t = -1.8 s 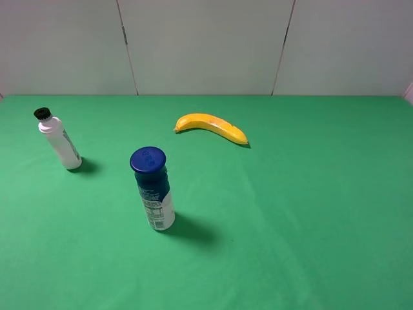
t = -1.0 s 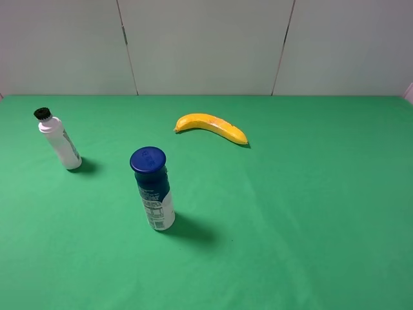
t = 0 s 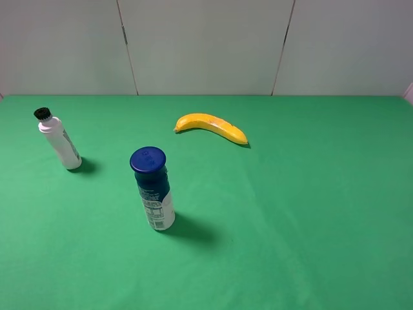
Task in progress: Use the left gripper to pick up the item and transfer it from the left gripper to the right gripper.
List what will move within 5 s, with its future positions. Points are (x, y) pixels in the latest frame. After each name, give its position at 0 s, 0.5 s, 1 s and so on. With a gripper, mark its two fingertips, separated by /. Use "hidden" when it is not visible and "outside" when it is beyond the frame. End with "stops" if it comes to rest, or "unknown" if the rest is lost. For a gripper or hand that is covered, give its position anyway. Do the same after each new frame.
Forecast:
white bottle with black brush cap: (60, 141) (60, 141) (60, 141) (60, 141) (60, 141) (60, 141) (60, 141) (62, 141) (61, 130) (69, 104) (90, 82)
left gripper: outside outside (0, 108)/(17, 98) (3, 117)/(37, 107) (11, 130)/(69, 122) (24, 135)/(75, 127) (36, 140)/(80, 133) (47, 139)/(72, 135) (47, 128)/(70, 125) (54, 103)/(77, 96) (75, 85)/(96, 71)

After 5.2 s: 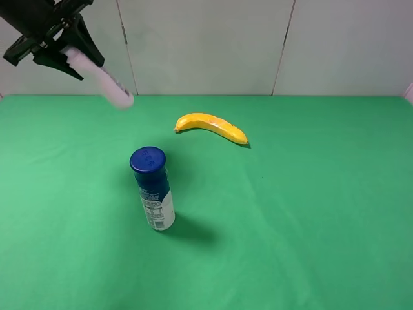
white bottle with black brush cap: (97, 76) (143, 78) (192, 68) (209, 51) (216, 43) (216, 43) (216, 43) (216, 43) (216, 43) (211, 53) (204, 64)
left gripper: (82, 79)/(102, 63) (128, 81)/(149, 65) (174, 74)/(195, 50) (189, 58)/(208, 28) (196, 51)/(214, 17) (196, 51)/(214, 17) (196, 51)/(214, 17) (196, 51)/(214, 17) (196, 51)/(214, 17) (194, 62)/(212, 30) (189, 72)/(208, 44)
right gripper: outside outside outside (411, 148)/(412, 132) (384, 117)/(412, 102) (346, 82)/(400, 66) (294, 74)/(353, 53) (238, 90)/(293, 65) (214, 92)/(265, 66) (202, 99)/(253, 73) (197, 115)/(246, 88)

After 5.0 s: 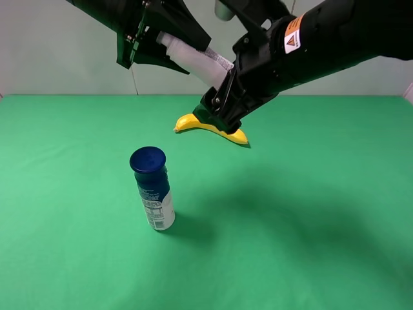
white bottle with black brush cap: (204, 65) (199, 69) (199, 69) (199, 68) (199, 69) (200, 71) (204, 90) (209, 94) (215, 99) (220, 104) (219, 105)
left gripper: (189, 73)/(208, 45) (185, 77)/(205, 50) (186, 77)/(205, 50) (186, 77)/(205, 50) (181, 83)/(214, 36) (178, 86)/(217, 31) (160, 88)/(199, 43) outside outside outside outside
right gripper: (196, 116)/(245, 89) (194, 117)/(241, 90) (200, 109)/(232, 91) (203, 107)/(229, 91) stops

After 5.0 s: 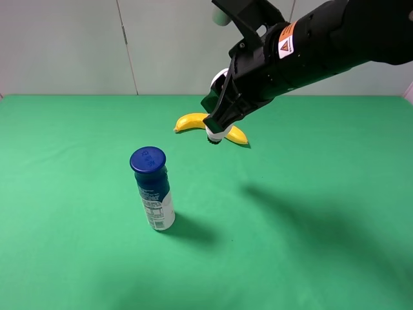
white bottle with black brush cap: (219, 105) (219, 107) (221, 112) (239, 117) (269, 121) (299, 125) (307, 142) (311, 162) (311, 174) (306, 178) (304, 174)
right gripper: (205, 107)/(231, 92) (205, 109)/(231, 95) (206, 113)/(232, 99) (225, 116)/(252, 104) (257, 117)/(283, 107) (289, 118)/(314, 111) (296, 134)/(321, 127) (298, 154)/(324, 145) (295, 164)/(321, 154) (289, 167)/(314, 157) (280, 172)/(319, 153)

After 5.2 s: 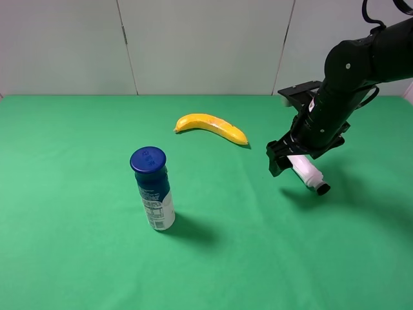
white bottle with black brush cap: (304, 169) (297, 169) stops
right gripper: (275, 174)/(325, 149) (277, 160)/(324, 141) (294, 131)/(343, 115) (324, 153)/(370, 137) (355, 174)/(398, 159) (372, 187)/(412, 171) outside outside outside outside outside

